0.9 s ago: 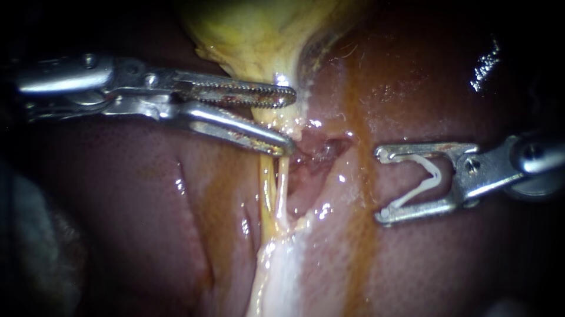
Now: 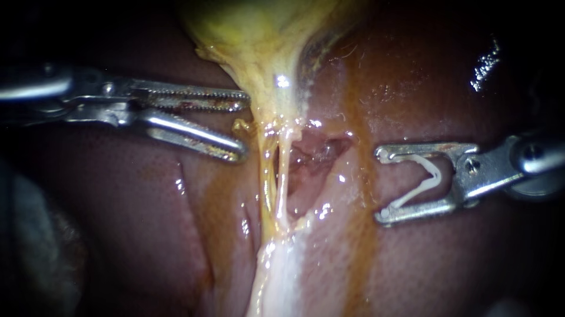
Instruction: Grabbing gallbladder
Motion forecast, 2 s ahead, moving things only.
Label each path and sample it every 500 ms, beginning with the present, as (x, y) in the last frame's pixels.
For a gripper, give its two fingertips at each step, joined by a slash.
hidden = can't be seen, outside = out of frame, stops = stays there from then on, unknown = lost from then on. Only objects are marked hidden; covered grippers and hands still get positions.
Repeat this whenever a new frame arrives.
yellow-green gallbladder: (275, 44) (275, 44) (277, 43) (270, 42) (263, 41)
left gripper: (249, 100)/(245, 156) (258, 113)/(250, 161) (265, 134)/(264, 144) (235, 118)/(234, 128) (206, 103)/(203, 113)

